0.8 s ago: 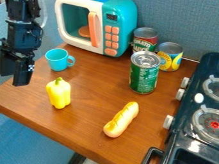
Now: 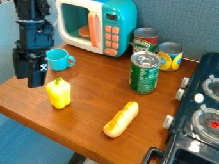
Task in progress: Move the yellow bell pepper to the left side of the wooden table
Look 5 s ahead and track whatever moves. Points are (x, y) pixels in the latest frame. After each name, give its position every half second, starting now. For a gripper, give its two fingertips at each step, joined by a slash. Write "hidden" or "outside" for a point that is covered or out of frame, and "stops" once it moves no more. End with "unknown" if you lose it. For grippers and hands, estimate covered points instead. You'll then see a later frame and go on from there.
yellow bell pepper: (59, 93) (59, 93) (59, 93) (59, 93) (56, 94) (52, 94) (49, 95) (14, 80) (15, 83) (20, 83) (21, 83)
black robot gripper: (23, 77)/(35, 86) (36, 73)/(48, 83) (45, 73)/(57, 83) (50, 78)/(63, 87) (51, 79)/(60, 87) (50, 80)/(56, 85) (50, 81)/(52, 83) (12, 67)/(14, 69) (12, 70)/(15, 72) (14, 70)/(22, 72) (5, 48)/(19, 54)

